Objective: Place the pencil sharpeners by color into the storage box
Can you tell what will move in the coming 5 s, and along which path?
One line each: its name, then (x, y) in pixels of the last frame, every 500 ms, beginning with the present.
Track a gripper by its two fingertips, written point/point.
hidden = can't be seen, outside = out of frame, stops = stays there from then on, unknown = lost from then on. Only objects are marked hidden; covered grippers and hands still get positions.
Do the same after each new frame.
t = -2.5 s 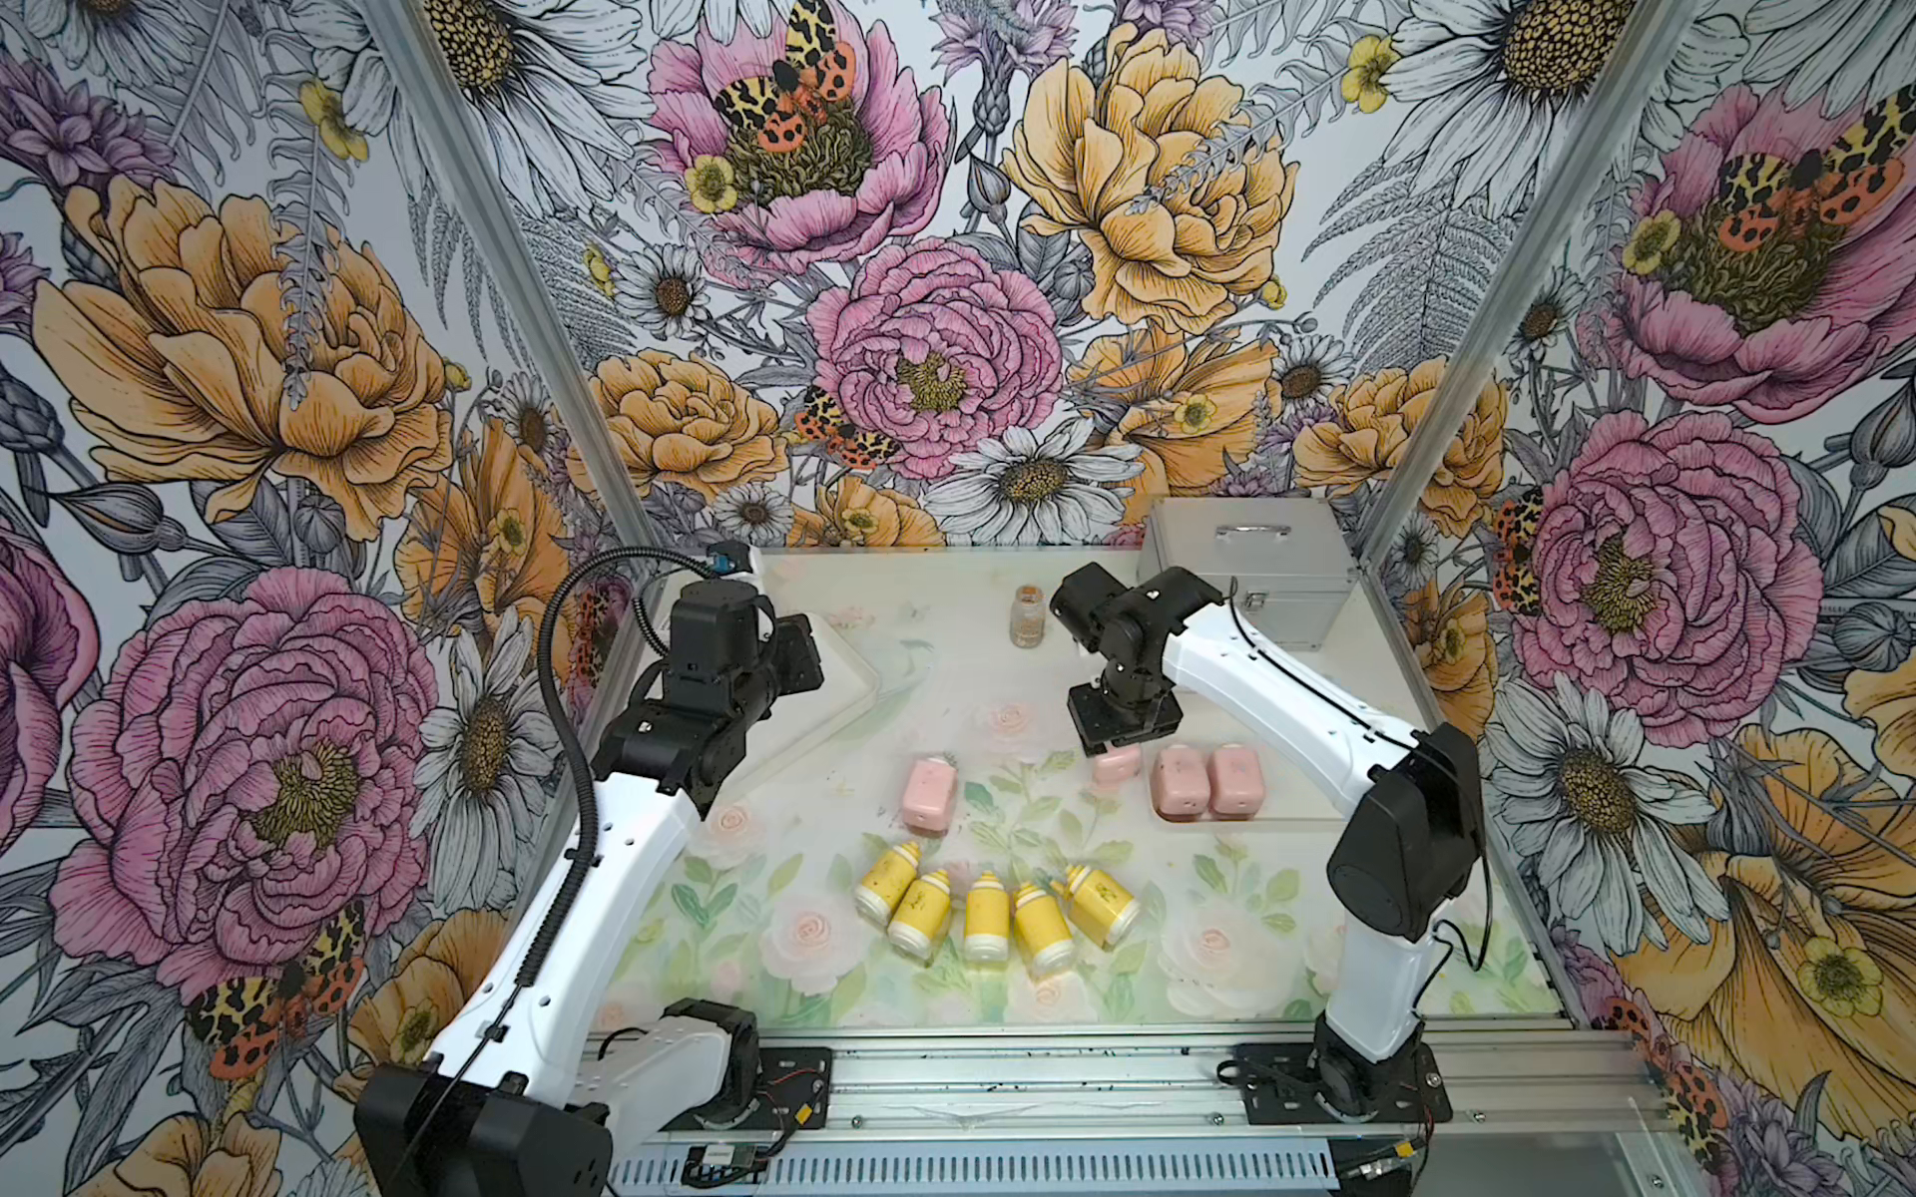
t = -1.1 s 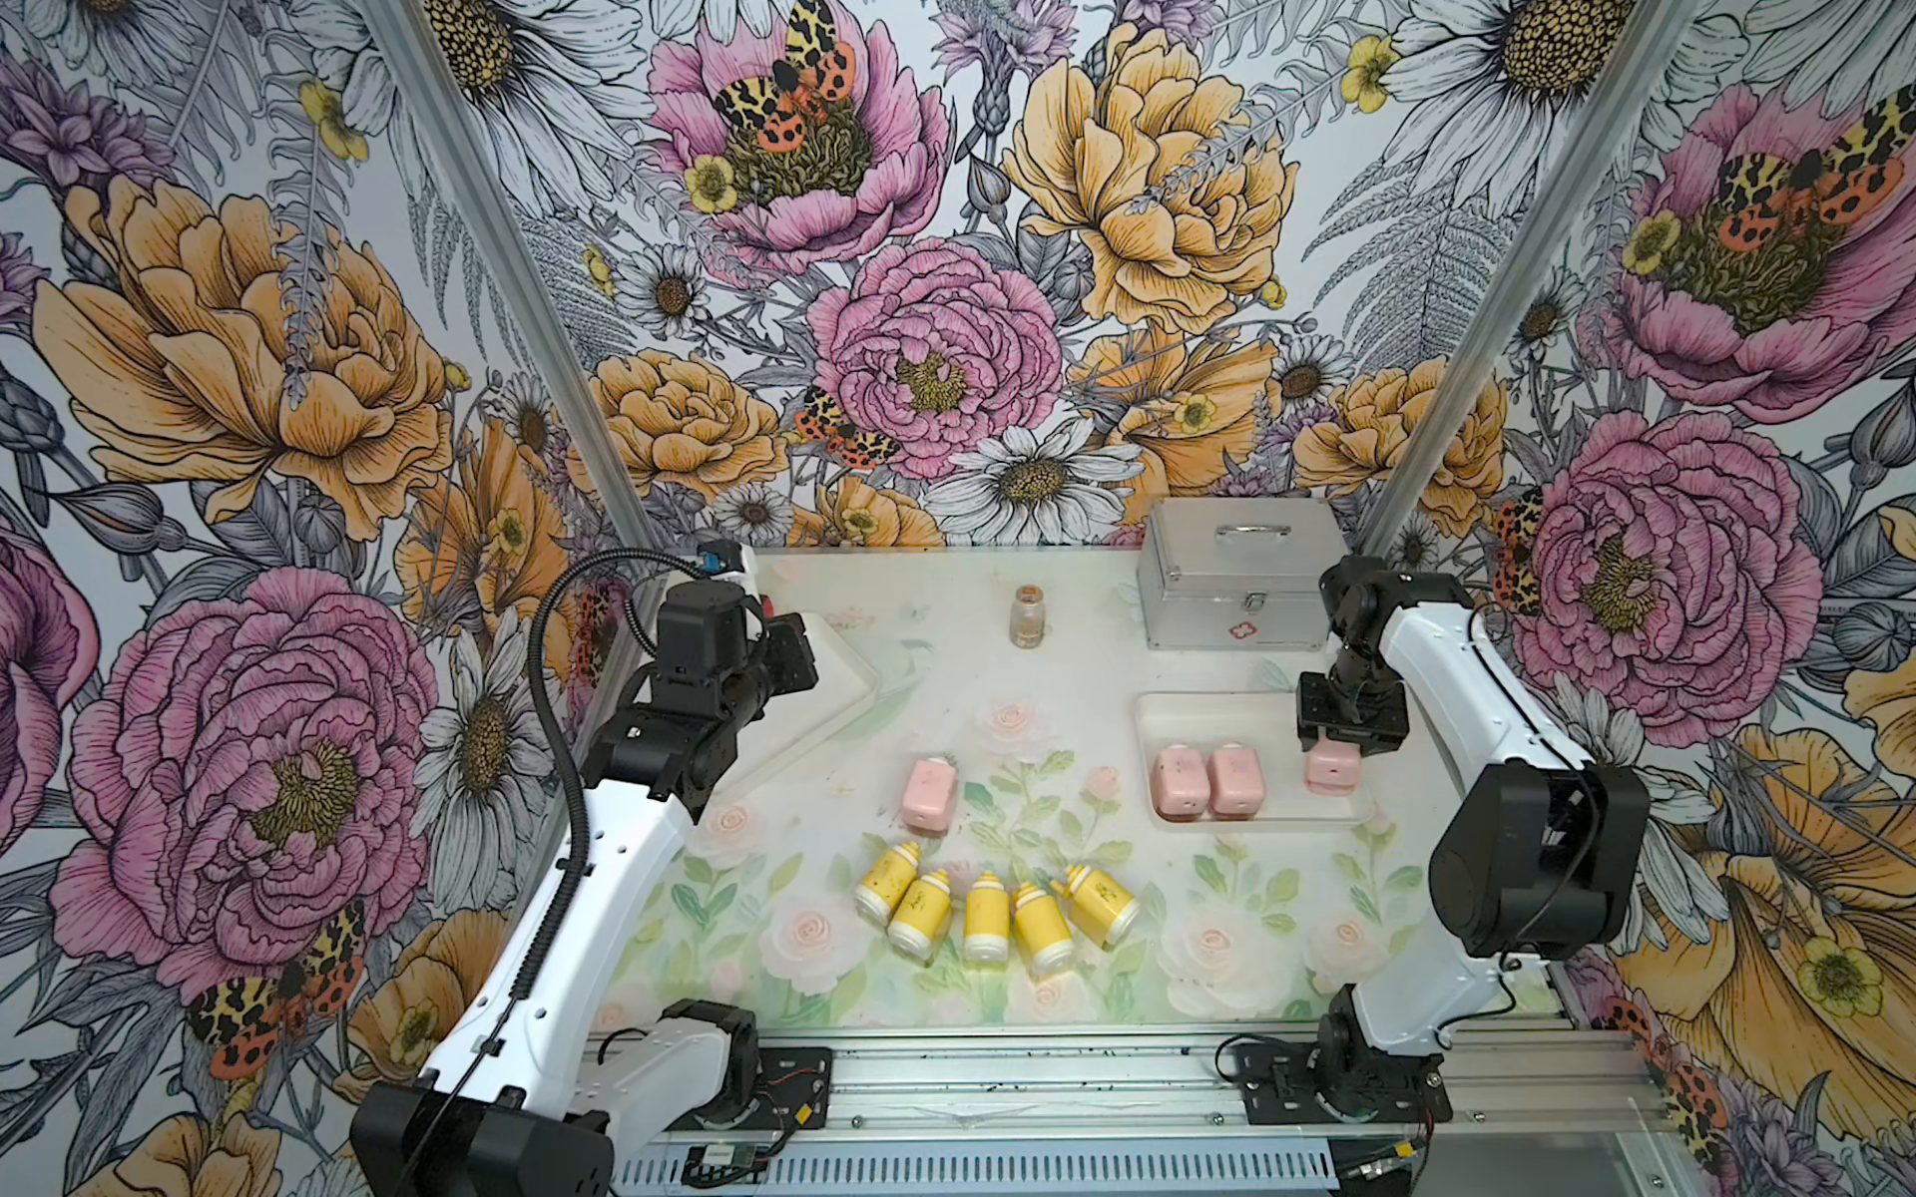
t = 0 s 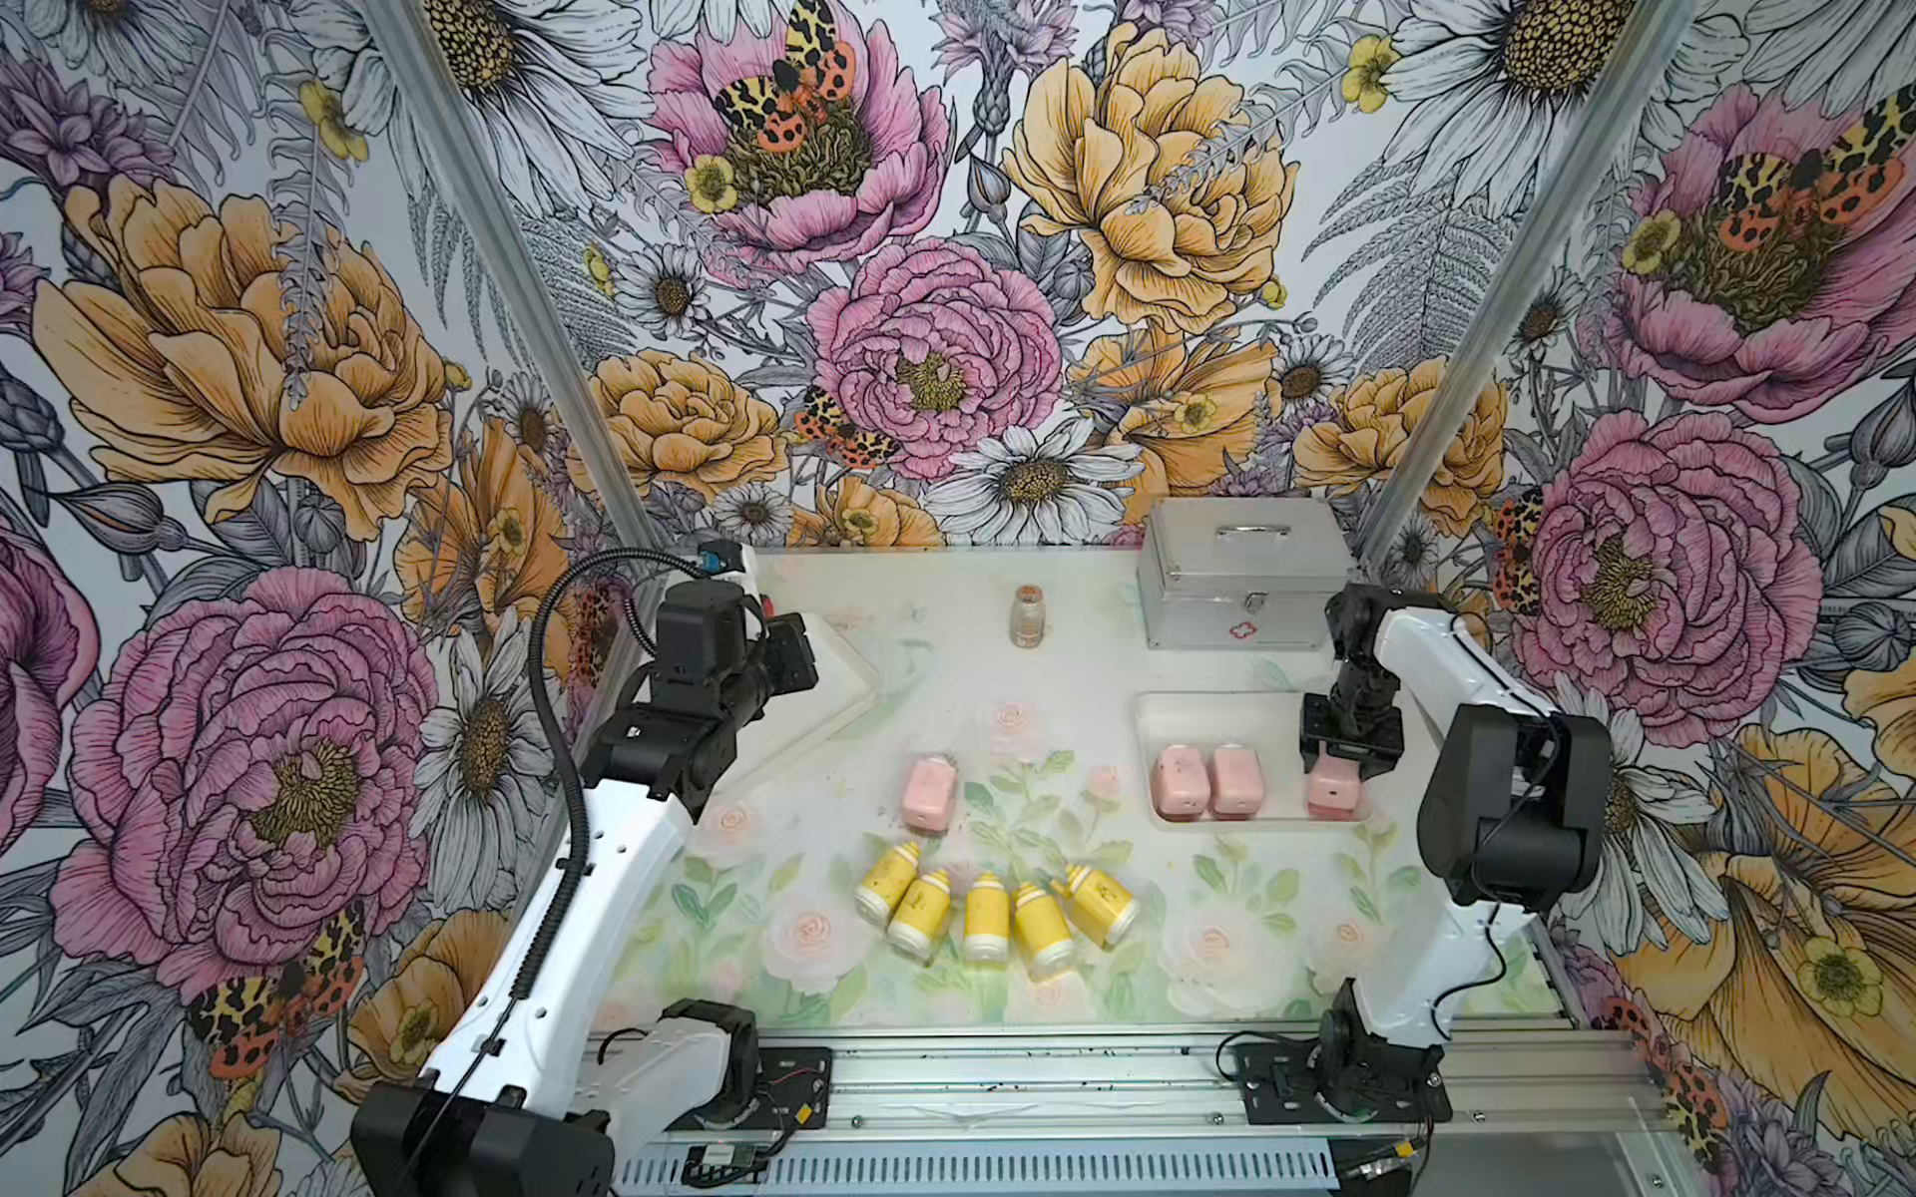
robot's right gripper: (1311, 770)/(1357, 778) (1306, 772)/(1363, 783) (1317, 783)/(1366, 790) (1314, 781)/(1361, 783) (1313, 784)/(1371, 781) (1316, 774)/(1378, 769) (1261, 703)/(1326, 701) (1114, 713)/(1177, 713) (964, 766)/(1032, 768) (917, 772)/(984, 780) (903, 787)/(967, 795)

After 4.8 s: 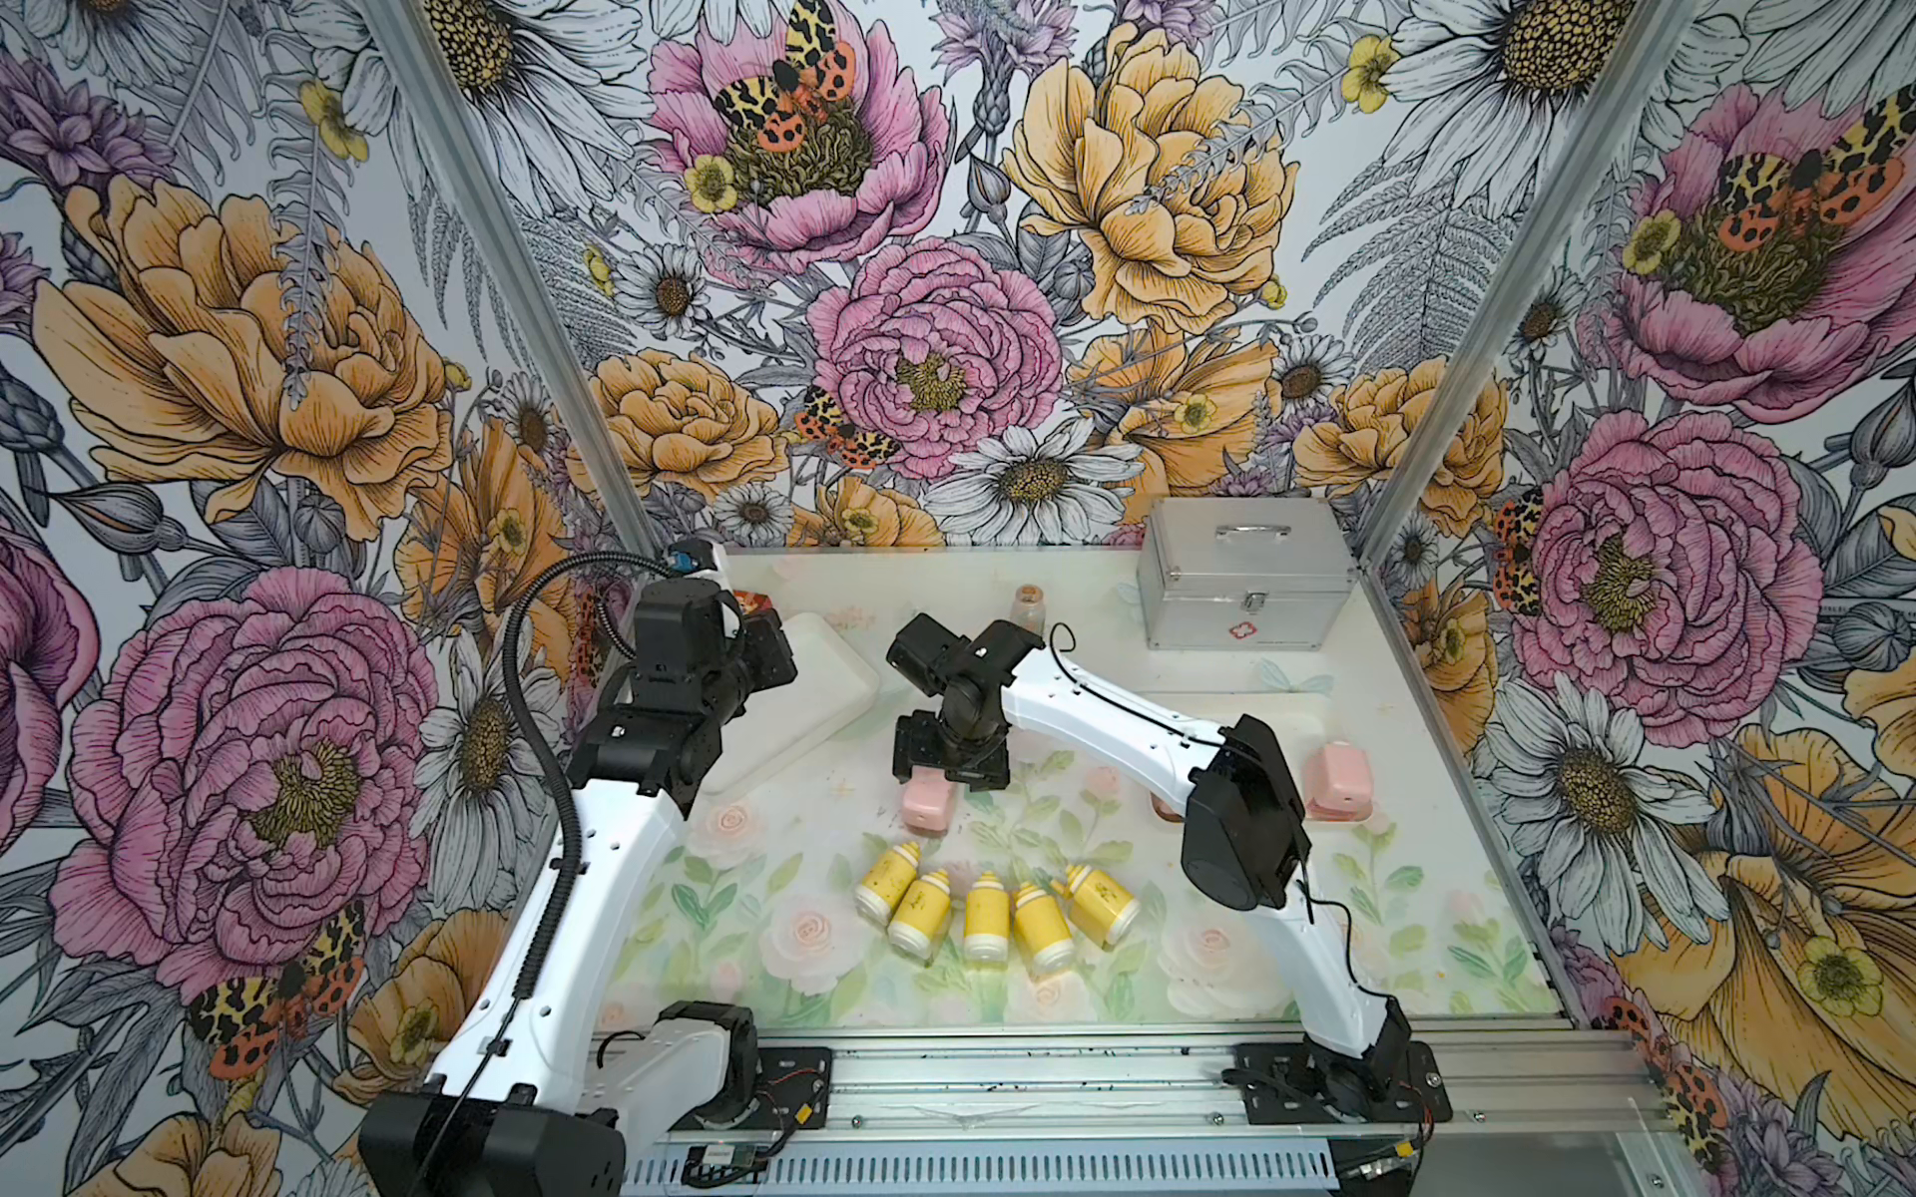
pink pencil sharpener: (931, 793) (935, 798) (942, 803) (960, 796) (1017, 749) (1142, 703) (1278, 706) (1310, 736) (1305, 759) (1301, 771) (1296, 781)
robot's right gripper: (905, 776)/(971, 785) (907, 794)/(964, 800) (916, 798)/(959, 802) (938, 799)/(980, 797) (984, 747)/(1026, 740) (1123, 690)/(1169, 681) (1260, 699)/(1310, 694) (1287, 732)/(1336, 730) (1278, 753)/(1325, 753) (1278, 766)/(1324, 768) (1272, 778)/(1318, 780)

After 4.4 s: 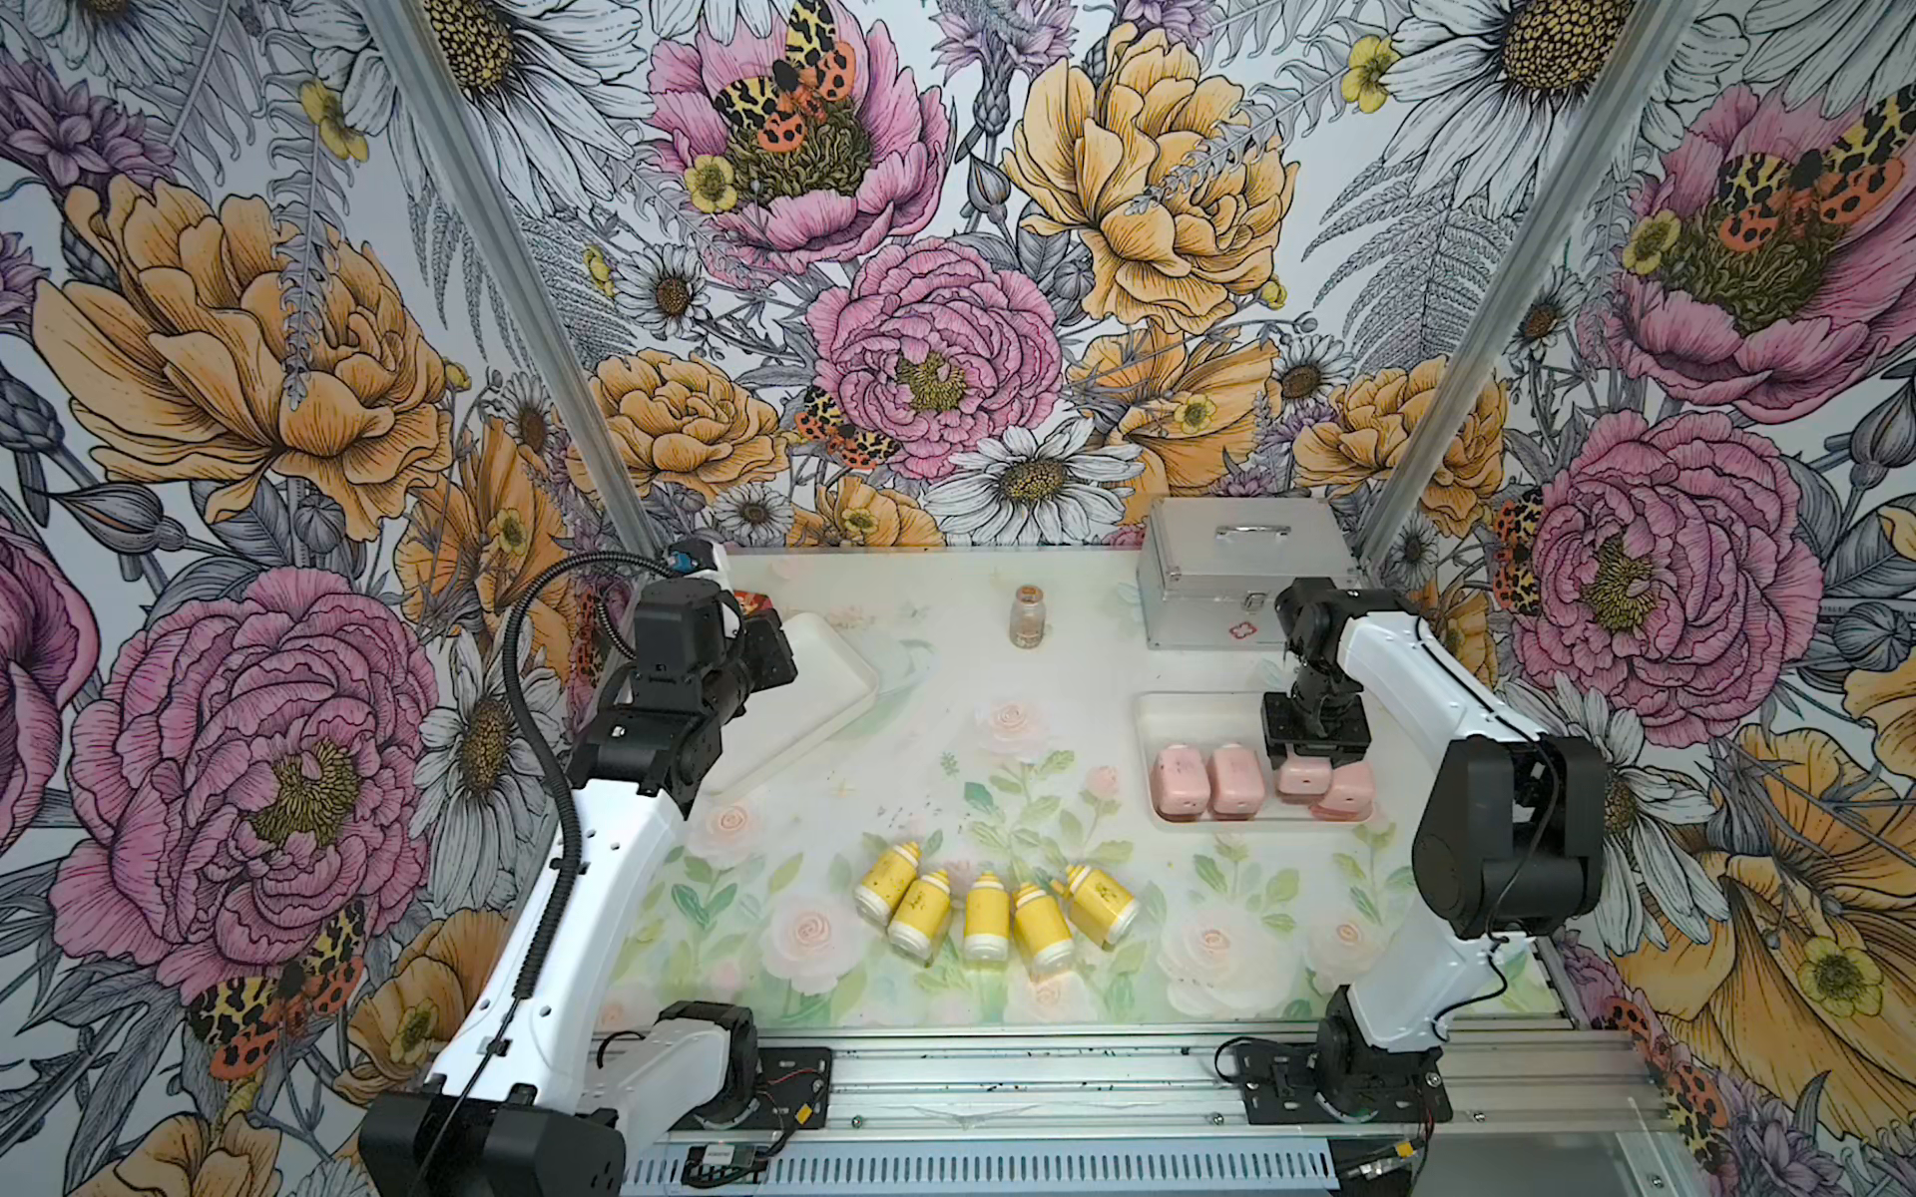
robot's left gripper: (767, 624)/(768, 624) (767, 624)/(768, 624) (767, 624)/(768, 624) (767, 624)/(768, 624) (767, 624)/(768, 624) (767, 624)/(768, 624) (767, 624)/(768, 624) (767, 624)/(768, 624) (771, 627)/(772, 626) (813, 645)/(818, 644) (835, 669)/(848, 666)
robot's right gripper: (1279, 764)/(1326, 766) (1273, 777)/(1319, 779) (1273, 781)/(1319, 785) (1271, 783)/(1316, 787) (1271, 784)/(1316, 788) (1269, 784)/(1318, 788) (1269, 784)/(1319, 788) (1272, 780)/(1324, 784) (1278, 754)/(1331, 759) (1254, 732)/(1306, 735) (1237, 702)/(1288, 706)

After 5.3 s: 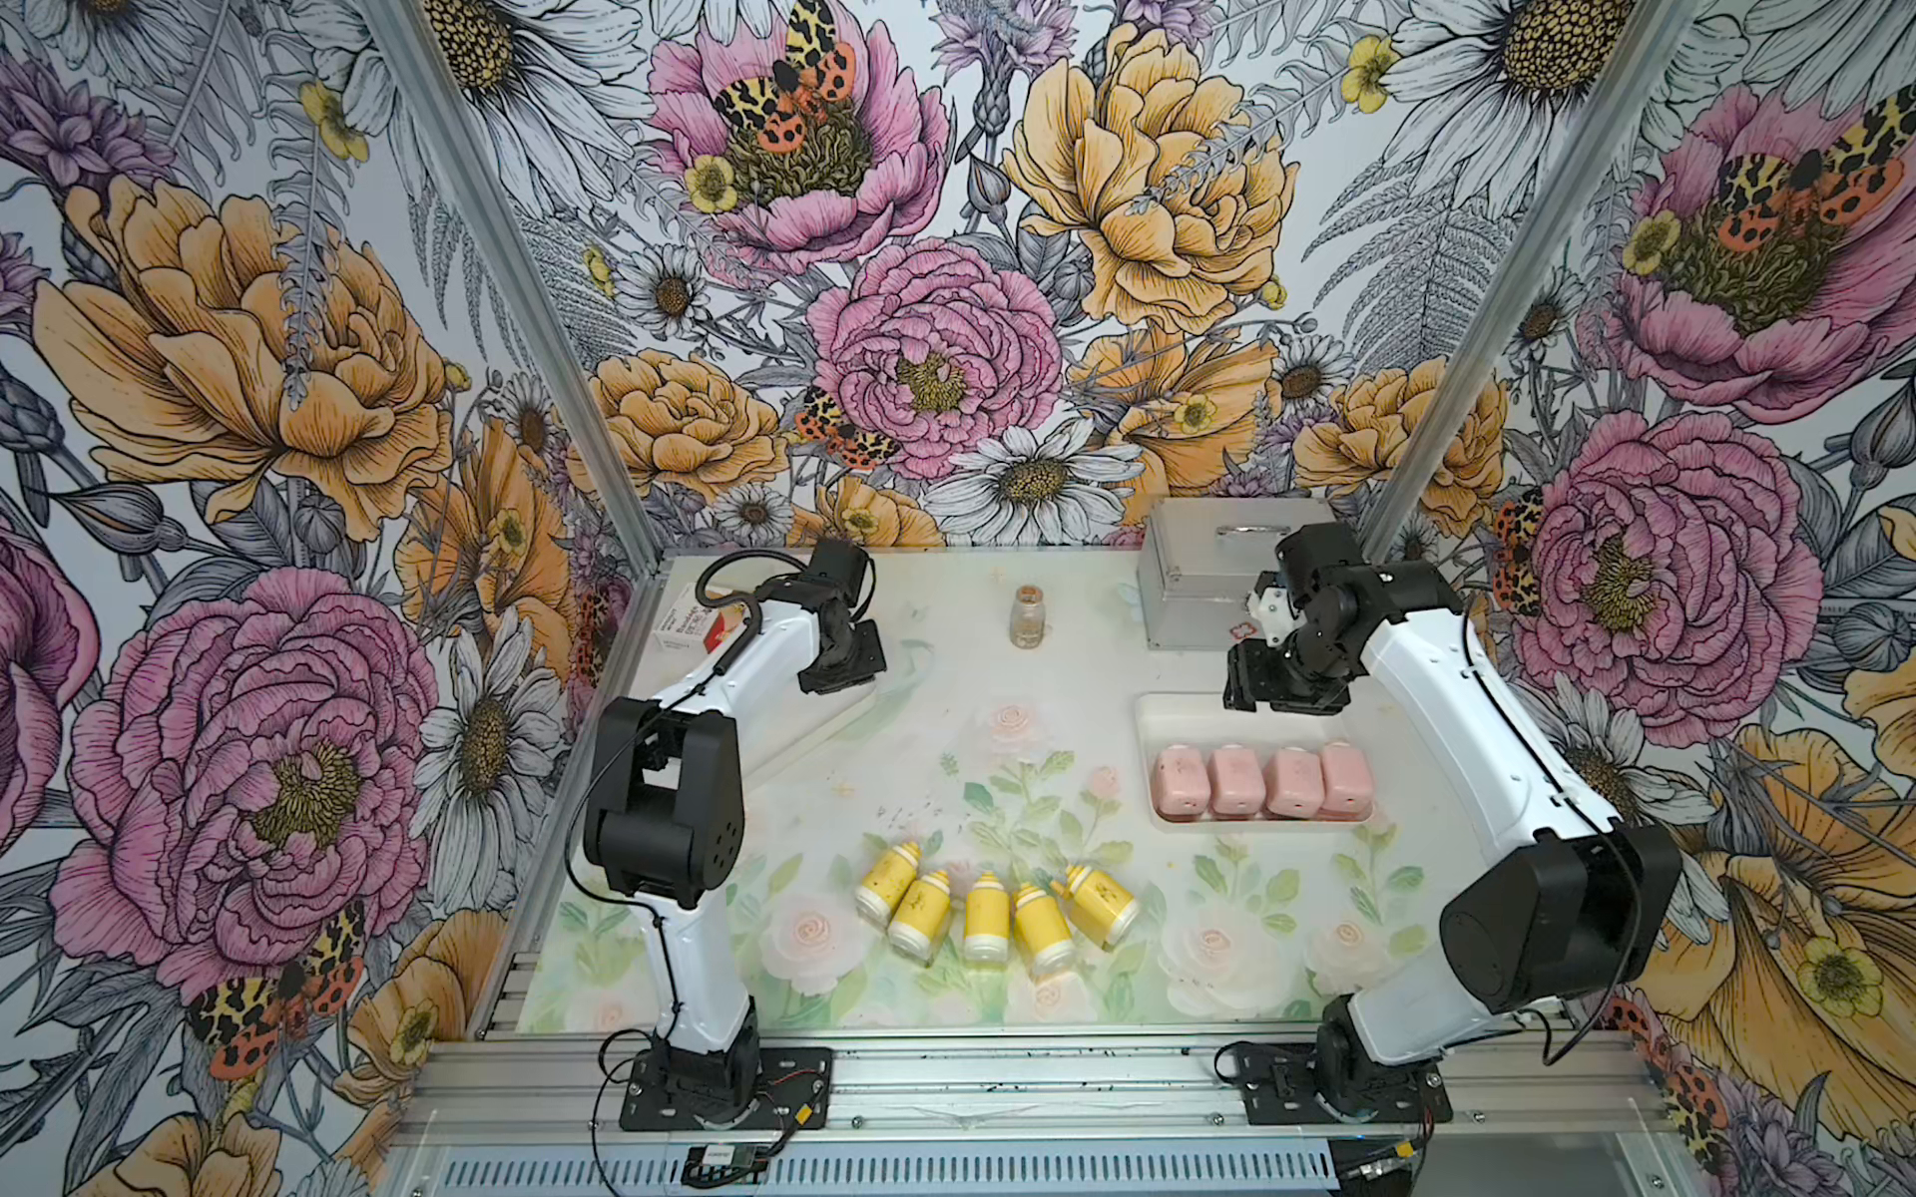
white storage tray: (769, 700) (769, 700) (769, 700) (772, 698) (796, 712) (814, 726) (827, 732) (829, 736) stops
robot's left gripper: (849, 677)/(863, 673) (864, 664)/(879, 659) (863, 668)/(882, 662) (878, 695)/(882, 694) (892, 727)/(894, 727) (907, 770)/(910, 770) (929, 787)/(931, 787) (926, 789)/(928, 789) (921, 794)/(929, 796) (922, 783)/(937, 787) (920, 733)/(943, 736)
robot's right gripper: (1227, 702)/(1278, 705) (1213, 701)/(1262, 702) (1204, 699)/(1253, 701) (1203, 702)/(1252, 703) (1203, 703)/(1252, 704) (1203, 707)/(1252, 709) (1196, 709)/(1245, 710) (1188, 714)/(1236, 714) stops

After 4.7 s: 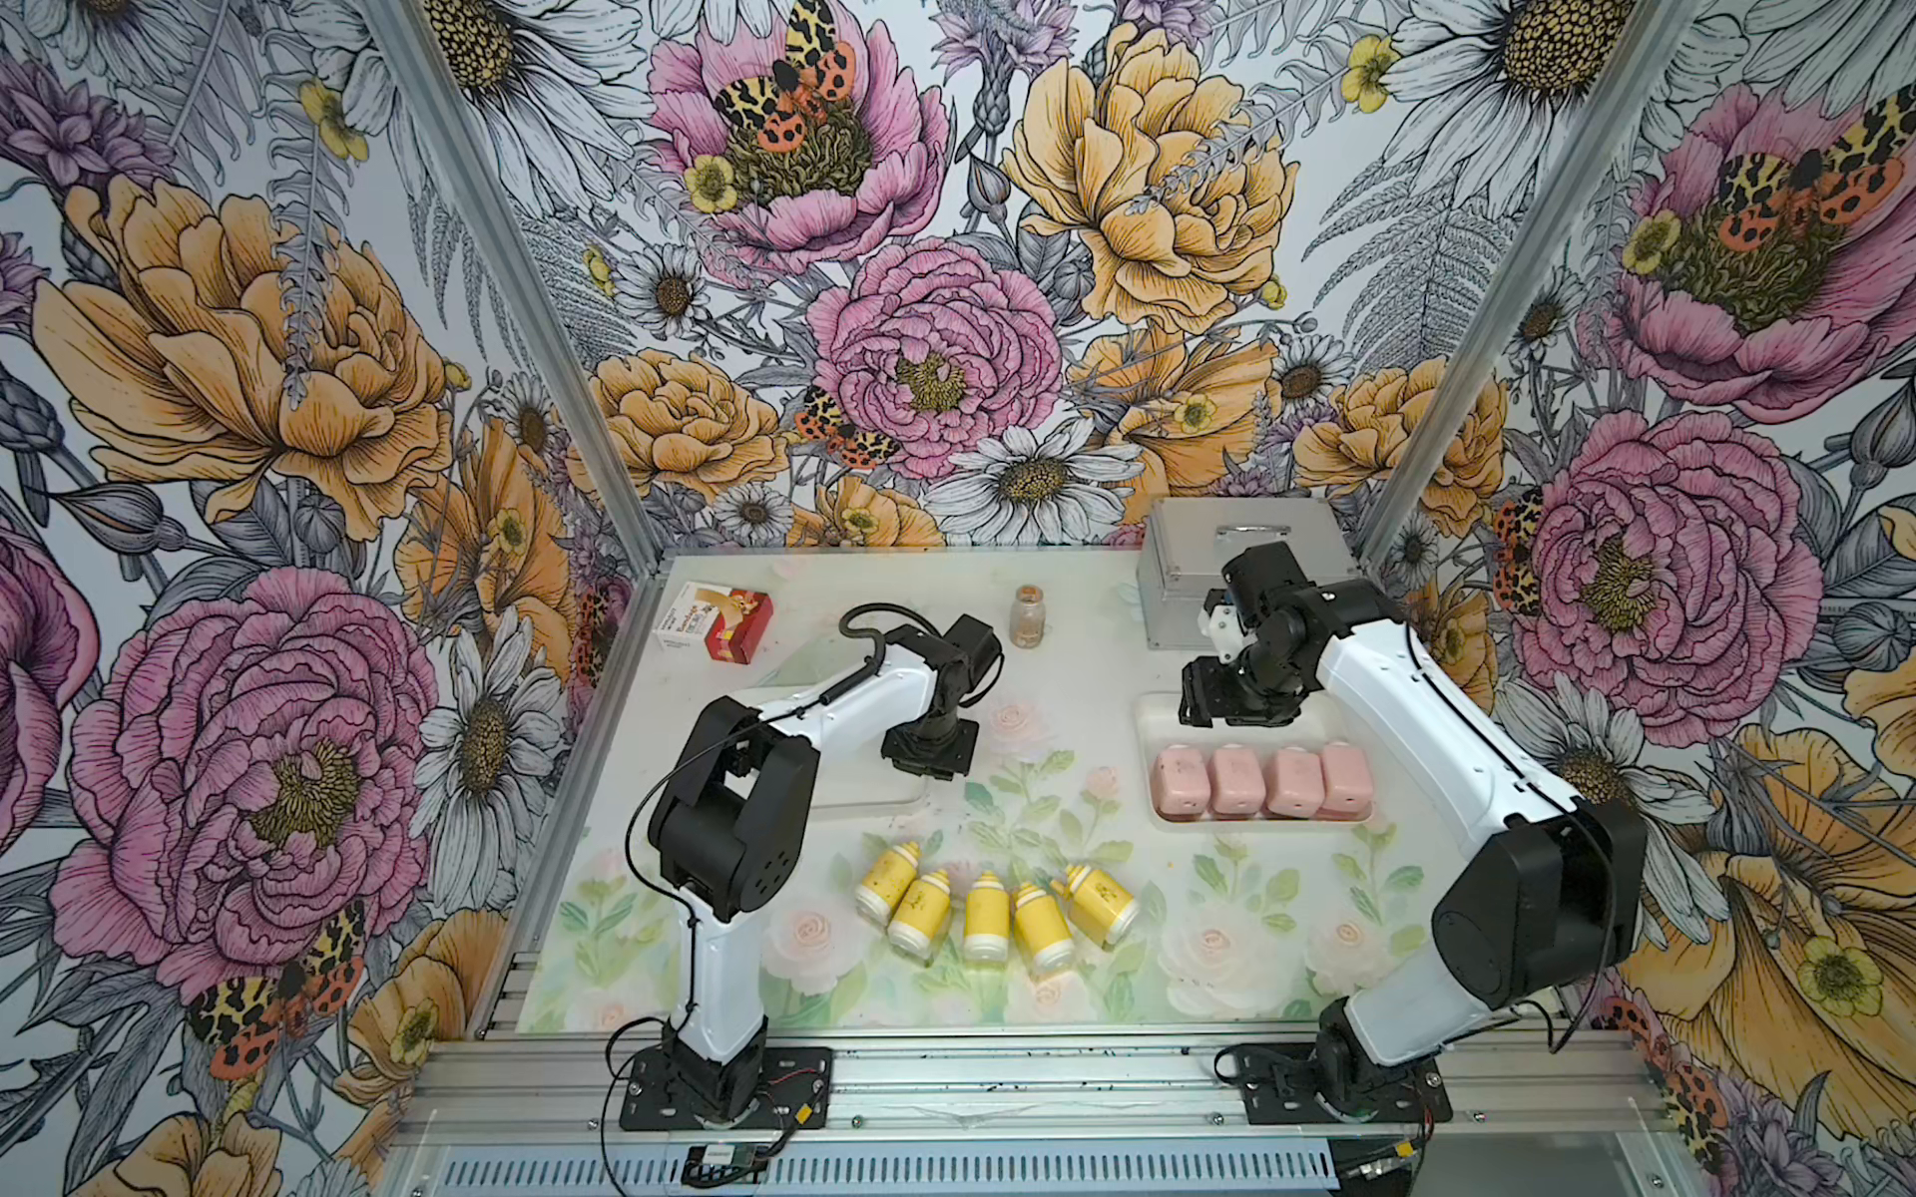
yellow pencil sharpener: (889, 880) (889, 880) (889, 880) (889, 880) (889, 880) (884, 880) (883, 880) (870, 878) (865, 836) (870, 768) (883, 759)
robot's left gripper: (923, 771)/(940, 774) (903, 726)/(934, 727) (860, 822)/(908, 825) (851, 848)/(900, 850) (853, 860)/(902, 860) (855, 878)/(904, 878) (856, 885)/(901, 885) (852, 881)/(892, 880) (849, 853)/(891, 850) (846, 760)/(886, 757) (867, 747)/(905, 745)

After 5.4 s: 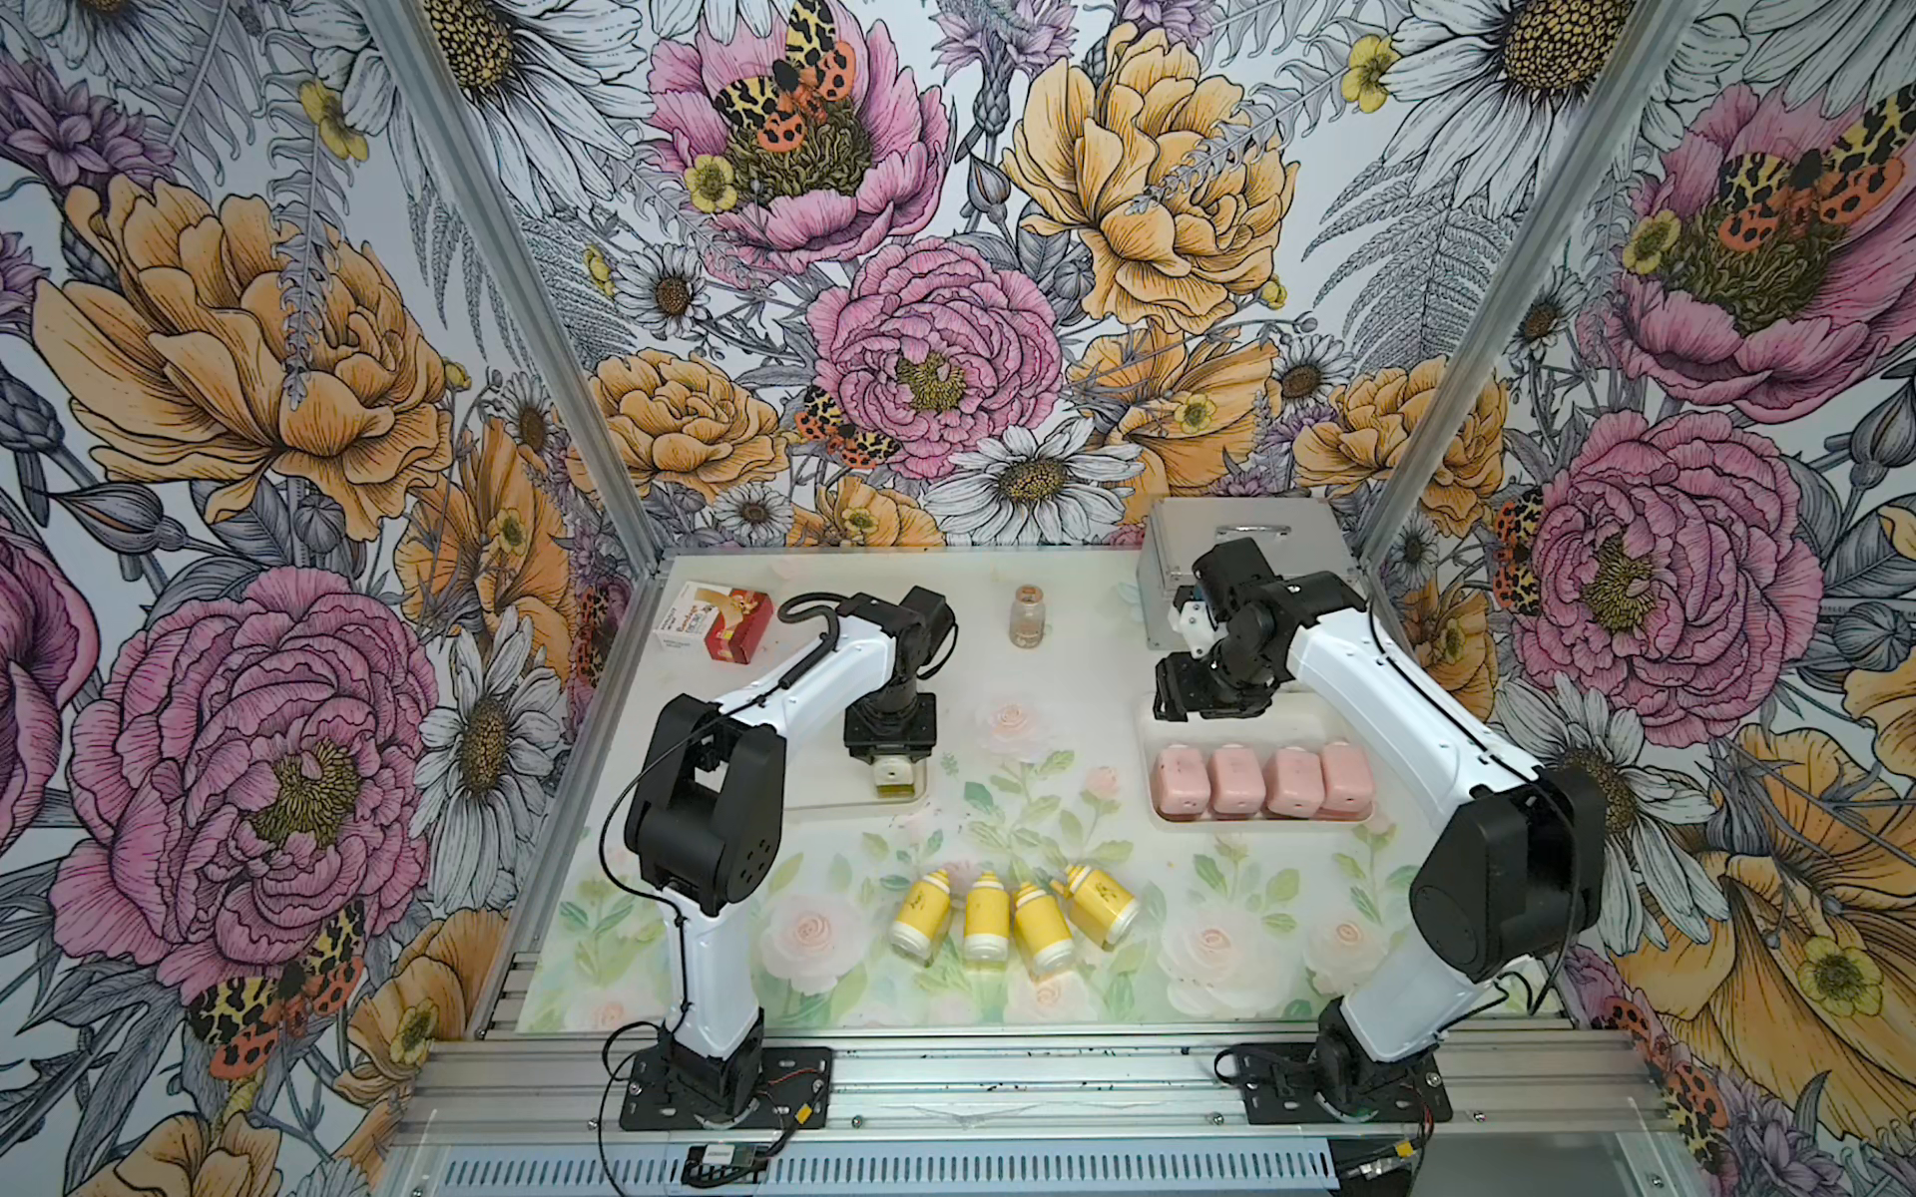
robot's left gripper: (876, 760)/(913, 759) (881, 762)/(918, 762) (881, 770)/(918, 769) (877, 777)/(921, 776) (878, 765)/(924, 762) (873, 748)/(922, 743) (894, 854)/(947, 859) (895, 899)/(947, 908) (902, 913)/(950, 923) (905, 926)/(946, 933) (897, 930)/(938, 935)

